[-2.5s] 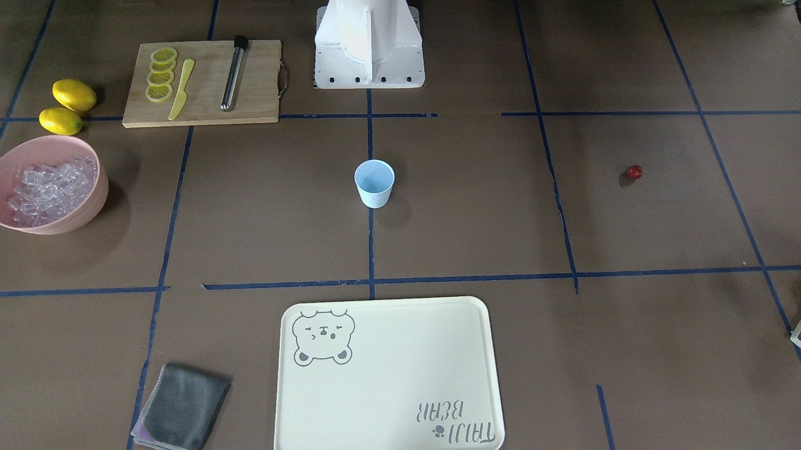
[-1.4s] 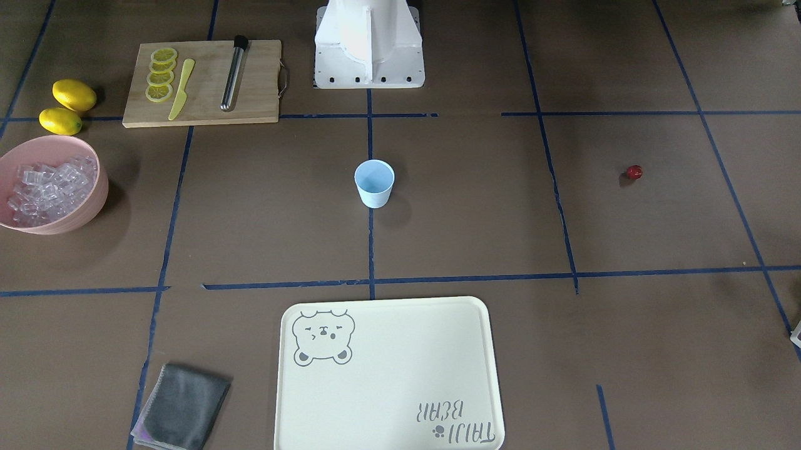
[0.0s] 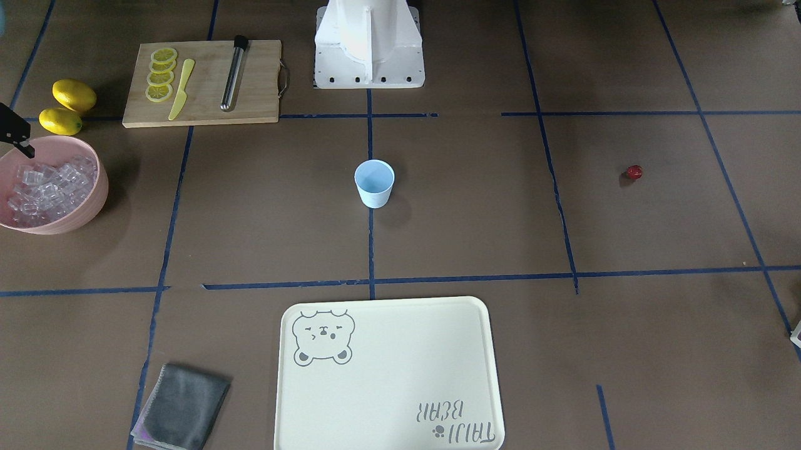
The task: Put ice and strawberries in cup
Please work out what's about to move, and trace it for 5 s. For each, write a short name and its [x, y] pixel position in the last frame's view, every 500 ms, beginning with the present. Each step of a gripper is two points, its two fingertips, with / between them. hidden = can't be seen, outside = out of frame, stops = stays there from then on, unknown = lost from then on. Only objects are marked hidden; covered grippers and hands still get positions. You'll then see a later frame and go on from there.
clear ice cube: [30, 177] [30, 177] [30, 177] [30, 177] [30, 177] [30, 177] [26, 173] [20, 167] [103, 168] [186, 169] [271, 167]
robot's right gripper: [34, 156]/outside [39, 163]/outside [45, 165]/[4, 176] [50, 169]/[11, 180] [50, 170]/[12, 180] [48, 172]/[15, 181] [40, 175]/[27, 179] [29, 164]/[16, 168] [26, 168]/[12, 172] [147, 179]/[134, 183] [301, 147]/[288, 150]

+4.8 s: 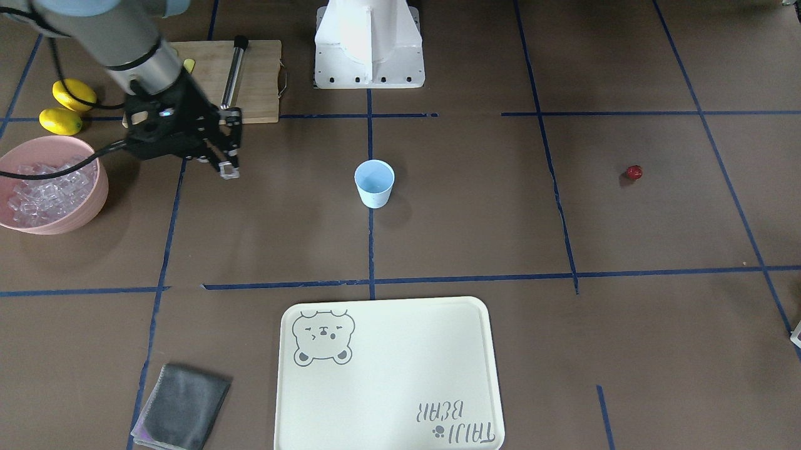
clear ice cube: [229, 170] [317, 163] [376, 163] [375, 175] [373, 188] stops
robot's right gripper: [234, 164]/[221, 168] [351, 141]/[339, 144] [385, 159]/[373, 160] [380, 165]/[369, 166] [392, 161]/[357, 165] [397, 157]/[352, 162] [334, 146]/[284, 156] [213, 151]/[158, 167] [113, 157]/[56, 178] [58, 155]/outside [45, 164]/outside

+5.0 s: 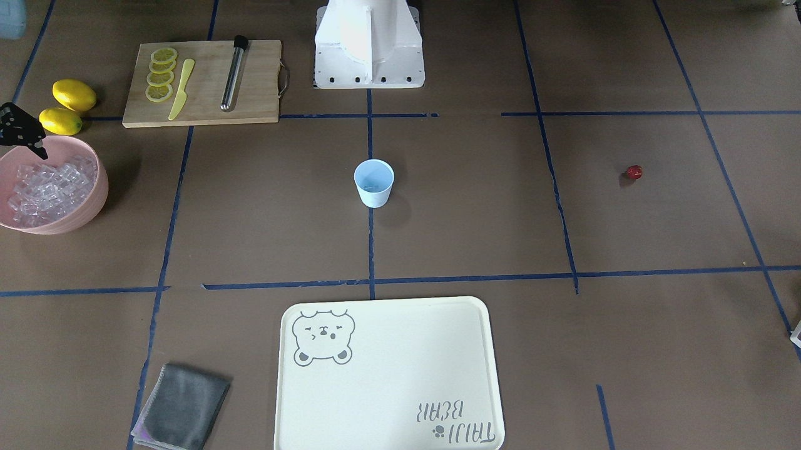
clear ice cube: [49, 188] [49, 188] [49, 188] [49, 188] [49, 188] [49, 188] [32, 175] [72, 165] [162, 161] [252, 157] [320, 149]
robot's right gripper: [45, 167]/outside [59, 197]/[9, 213] [70, 187]/[24, 202] [69, 182]/[27, 195] [66, 183]/[33, 193] [59, 186]/[46, 191] [48, 171]/[34, 175] [24, 165]/[8, 169] [116, 174]/[101, 178] [266, 151]/[252, 154] [343, 137]/[330, 139]

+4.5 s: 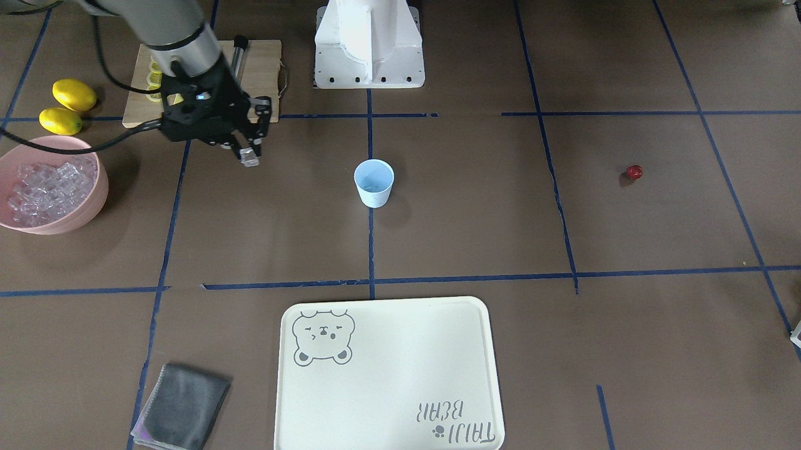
clear ice cube: [249, 157] [317, 149] [352, 153] [366, 163] [371, 177] [374, 189] stops
robot's right gripper: [261, 152]/[247, 155] [342, 137]/[328, 139] [363, 150]/[350, 151] [373, 159]/[361, 160] [380, 158]/[358, 160] [393, 154]/[348, 158] [345, 159]/[296, 167] [222, 161]/[168, 176] [84, 158]/[22, 180] [38, 159]/outside [69, 170]/[14, 186]

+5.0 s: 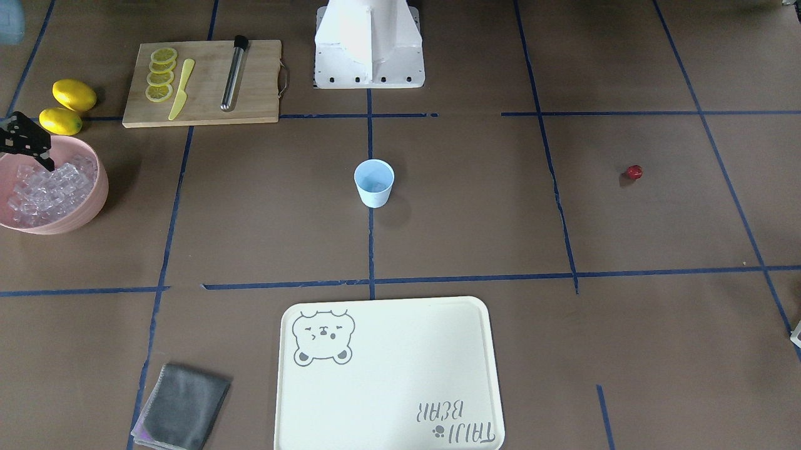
clear ice cube: [66, 174] [66, 174] [66, 174] [66, 174] [66, 174] [66, 174] [66, 174] [59, 173] [51, 172] [78, 169] [182, 163]
robot's right gripper: [71, 170]/[17, 186] [83, 165]/[34, 179] [83, 163]/[39, 175] [87, 163]/[44, 175] [87, 165]/[47, 175] [85, 166]/[48, 176] [78, 170]/[60, 175] [74, 162]/[59, 166] [44, 158]/[28, 162] [87, 174]/[70, 178] [234, 152]/[217, 155]

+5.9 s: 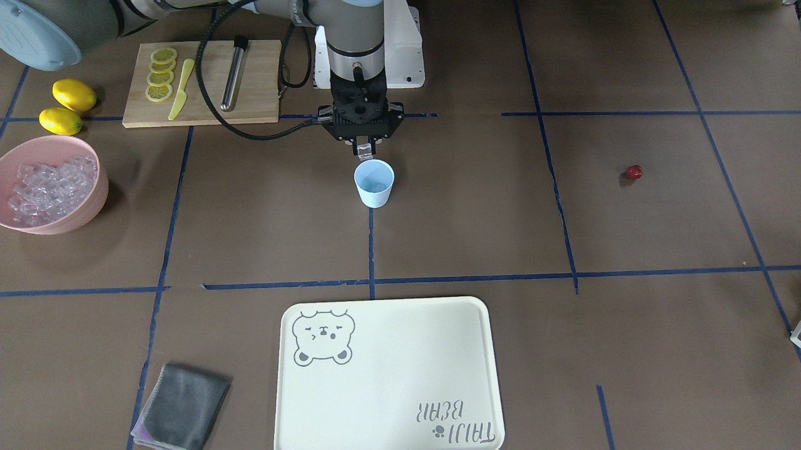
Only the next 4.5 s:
clear ice cube: [364, 151] [368, 165] [371, 179] [373, 186] stops
robot's left gripper: outside/[791, 153] outside/[791, 153] outside/[791, 154] outside/[791, 158] outside/[791, 158] outside/[790, 157] outside/[774, 158] [785, 165]/[739, 158] [727, 165]/[685, 160] [674, 171]/[634, 168]
robot's right gripper: [377, 153]/[363, 154] [382, 158]/[360, 160] [393, 155]/[347, 158] [354, 183]/[301, 190] [194, 213]/[131, 233] outside outside outside outside outside

